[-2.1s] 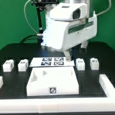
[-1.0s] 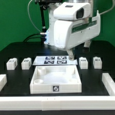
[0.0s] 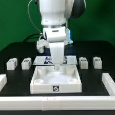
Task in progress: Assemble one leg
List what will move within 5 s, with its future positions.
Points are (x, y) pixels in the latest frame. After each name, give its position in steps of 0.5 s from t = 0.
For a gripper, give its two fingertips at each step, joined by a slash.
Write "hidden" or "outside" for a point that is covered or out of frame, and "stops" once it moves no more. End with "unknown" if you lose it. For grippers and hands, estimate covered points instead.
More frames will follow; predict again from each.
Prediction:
white square tabletop: (56, 79) (56, 80) (56, 80) (58, 82) (73, 85) (84, 87) stops
gripper: (57, 69)/(56, 62) (58, 75)/(57, 68) (57, 72)/(57, 70) (57, 71)/(57, 71) (71, 77)/(71, 77) (82, 78)/(81, 77) (81, 79)/(81, 76) (82, 82)/(80, 73) (81, 76)/(80, 68) (91, 58)/(99, 53) (90, 59)/(105, 55)

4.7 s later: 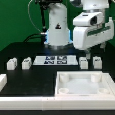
white threaded table leg: (98, 63) (98, 63) (98, 63) (98, 63) (98, 63) (98, 63) (99, 62) (97, 59) (93, 52) (89, 46) (93, 47)
gripper: (91, 58)/(101, 53) (92, 59)/(109, 57) (92, 59)/(108, 57) (95, 57)/(112, 56) (94, 61)/(110, 59) (93, 63)/(108, 62) (97, 63)/(104, 62) (96, 59)/(103, 59) (92, 45)/(100, 44) (85, 46)/(93, 45) (86, 41)/(95, 40)

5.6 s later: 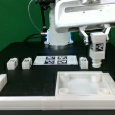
white threaded table leg: (98, 49) (101, 55) (108, 70) (106, 74) (104, 79) (103, 78) (102, 78) (102, 78) (102, 78) (104, 78) (104, 78)
gripper: (91, 44)/(102, 43) (94, 49)/(104, 48) (102, 64)/(113, 63) (99, 70)/(109, 68) (98, 75)/(108, 73) (98, 75)/(108, 74) (92, 76)/(114, 73) (90, 73)/(112, 70) (92, 73)/outside (96, 78)/outside (103, 77)/(113, 74)

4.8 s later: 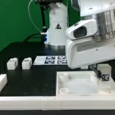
white threaded table leg: (104, 78) (104, 78) (103, 77) (102, 77) (102, 77) (101, 77) (103, 79) (104, 79) (105, 79) stops
gripper: (99, 78)/outside (108, 76)/(109, 76) (107, 78)/(107, 78) (98, 72)/outside (89, 76)/(112, 72) (93, 76)/(108, 74) (97, 75)/(106, 75) (101, 75)/(105, 80) (105, 75)/outside (100, 78)/outside (92, 82)/(114, 77)

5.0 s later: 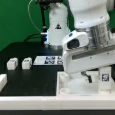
gripper: (92, 82)/(114, 77) (96, 81)/(113, 78) (100, 80)/(109, 81) (104, 79)/(108, 84) (97, 76)/(112, 82) (92, 78)/(114, 78) (97, 79)/outside (100, 77)/(111, 78) (104, 78)/(110, 82) (104, 77)/(114, 83) (96, 77)/outside

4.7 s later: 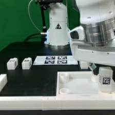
gripper: (99, 75)/outside (93, 78)/outside (97, 78)/(112, 77) (101, 77)/(110, 80) (107, 76)/(109, 81) (100, 75)/(114, 83) (93, 78)/outside (98, 80)/(114, 79) (99, 79)/(110, 79) (99, 80)/(109, 81) (99, 78)/(109, 81)

